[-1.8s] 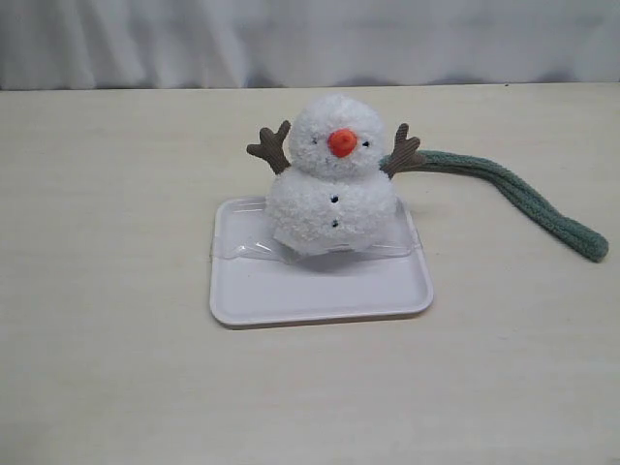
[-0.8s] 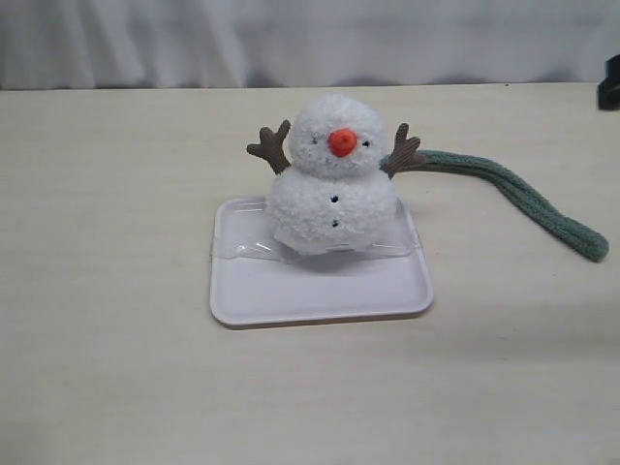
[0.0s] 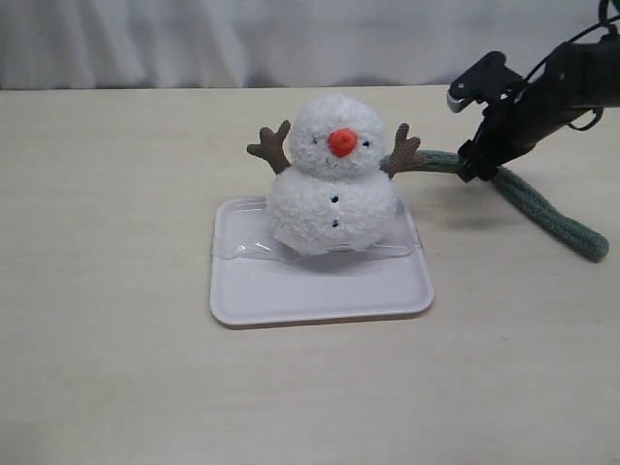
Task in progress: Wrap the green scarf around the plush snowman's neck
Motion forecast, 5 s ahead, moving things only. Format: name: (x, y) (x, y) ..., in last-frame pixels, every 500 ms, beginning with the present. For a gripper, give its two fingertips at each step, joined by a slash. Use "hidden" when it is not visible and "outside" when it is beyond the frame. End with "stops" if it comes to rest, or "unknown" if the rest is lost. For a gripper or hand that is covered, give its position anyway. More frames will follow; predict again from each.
green scarf: (507, 190) (507, 190) (503, 153) (500, 115) (465, 71) (376, 131) (325, 175) (313, 169) stops
right gripper: (463, 178)/(481, 177) (433, 191)/(453, 183) (455, 127)/(470, 127) (478, 64)/(486, 71) outside (347, 168)/(384, 171) (337, 172)/(362, 171) (325, 161)/(342, 159) (329, 157)/(345, 155) (325, 146)/(339, 145) (309, 121)/(322, 124)

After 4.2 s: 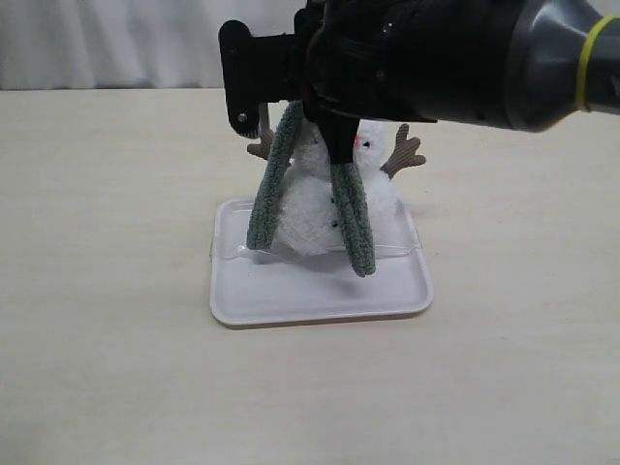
green scarf: (314, 177) (314, 173) (314, 168) (314, 167) (313, 174) (312, 171) (311, 171) (311, 173) (311, 173) (311, 174) (315, 154)
right gripper: (334, 161)/(350, 158) (318, 136)/(332, 136) (302, 111)/(314, 115) (293, 90)/(303, 98) (309, 88)/(321, 97) (326, 99)/(352, 94) (338, 107)/(385, 106) (331, 116)/(373, 120) (310, 118)/(341, 146) (289, 127)/(308, 157) (287, 106)/(295, 117)

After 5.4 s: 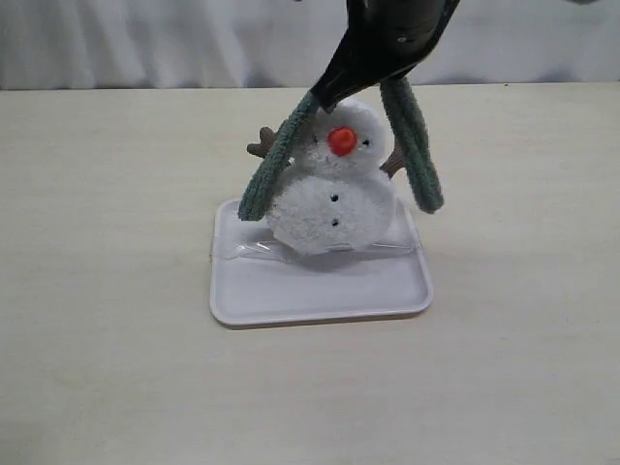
green scarf: (342, 133) (333, 146) (330, 154) stops
right gripper: (313, 94)/(325, 107) (313, 109)/(324, 121) (305, 124)/(347, 117) (311, 122)/(360, 116) (350, 67)/(382, 80) (404, 22)/(418, 64) (482, 53)/(500, 144) (504, 47)/(523, 140) (439, 72)/(431, 110) (367, 83)/(380, 103) (327, 94)/(349, 106)

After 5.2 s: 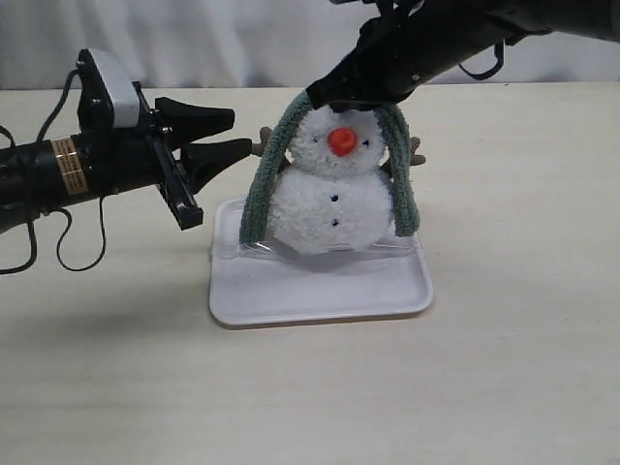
green scarf: (329, 155) (330, 163) (332, 175) (335, 173) (338, 172) (341, 177) (347, 184) (353, 192) (352, 199) (348, 202) (343, 213)
white plush snowman: (334, 179) (337, 186) (330, 200) (336, 196) (338, 196) (339, 196) (339, 197) (340, 201) stops
left gripper: (233, 118)/(251, 146) (253, 119)/(277, 146) (268, 159)/(285, 191) (253, 169)/(272, 196) (271, 188)/(285, 215) (278, 175)/(283, 194) (282, 167)/(281, 176) (290, 196)/(290, 203) (285, 176)/(285, 184) (301, 153)/(298, 162) (296, 164)/(293, 175)
right gripper: (311, 99)/(336, 108) (319, 124)/(347, 132) (292, 166)/(321, 168) (309, 162)/(340, 161) (314, 163)/(345, 161) (314, 163)/(346, 161) (315, 164)/(347, 164) (319, 173)/(349, 177) (319, 179)/(347, 185) stops

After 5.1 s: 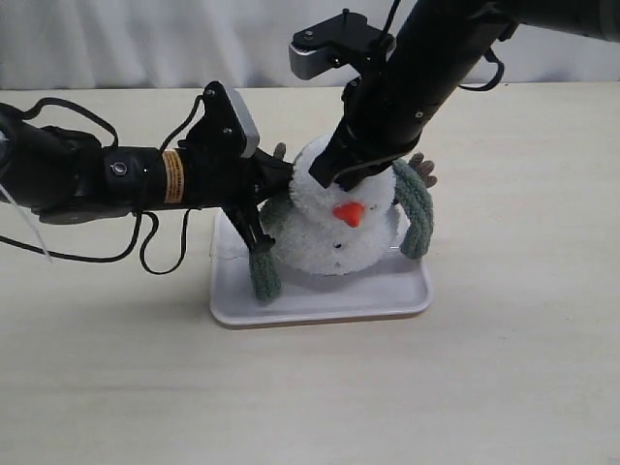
green scarf: (342, 215) (340, 215) (341, 212) (341, 209) (340, 206) (339, 205) (341, 208) (338, 213) (333, 219) (331, 219) (332, 229)
white plush snowman: (340, 205) (340, 205) (341, 201) (340, 195) (336, 187) (333, 181) (333, 181) (333, 183) (337, 191) (333, 191) (332, 195)
left gripper: (294, 169)/(292, 179) (249, 131)/(263, 154) (234, 147)/(250, 167) (238, 153)/(252, 172) (254, 169)/(266, 190) (267, 184)/(277, 205) (267, 191)/(278, 214) (264, 190)/(284, 226) (275, 215)/(287, 232) (278, 206)/(289, 218) (290, 214)/(300, 227)
right gripper: (319, 181)/(347, 187) (319, 181)/(347, 187) (319, 172)/(339, 186) (334, 179)/(357, 192) (359, 201)/(392, 206) (380, 223)/(419, 222) (380, 242)/(413, 243) (379, 248)/(403, 255) (379, 248)/(403, 255) (379, 248)/(403, 255) (366, 246)/(388, 258)

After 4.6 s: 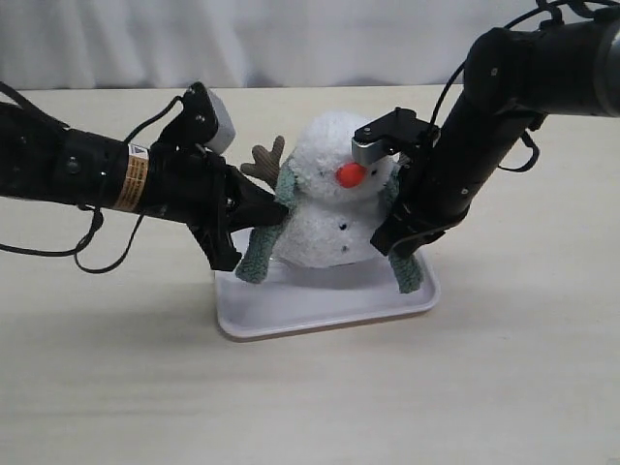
green scarf: (331, 218) (332, 231) (332, 244) (332, 255) (334, 256) (336, 257) (338, 257) (345, 251) (345, 249) (339, 243) (335, 227)
white plush snowman: (333, 191) (332, 196) (330, 200) (328, 204) (326, 204) (324, 204) (323, 204) (330, 204) (330, 203) (327, 199) (331, 189)
left gripper: (278, 200)/(288, 211) (292, 217)/(302, 229) (306, 234)/(317, 248) (319, 250)/(330, 266) (320, 254)/(332, 281) (321, 259)/(334, 296) (315, 258)/(330, 302) (268, 216)/(284, 251) (261, 210)/(275, 243) (264, 214)/(278, 248) (265, 201)/(274, 227)
right gripper: (379, 248)/(403, 255) (364, 246)/(385, 258) (348, 243)/(368, 262) (334, 242)/(351, 265) (326, 246)/(341, 269) (317, 251)/(331, 273) (313, 254)/(326, 276) (332, 252)/(349, 272) (333, 255)/(352, 273) (341, 262)/(368, 270) (389, 210)/(425, 218)

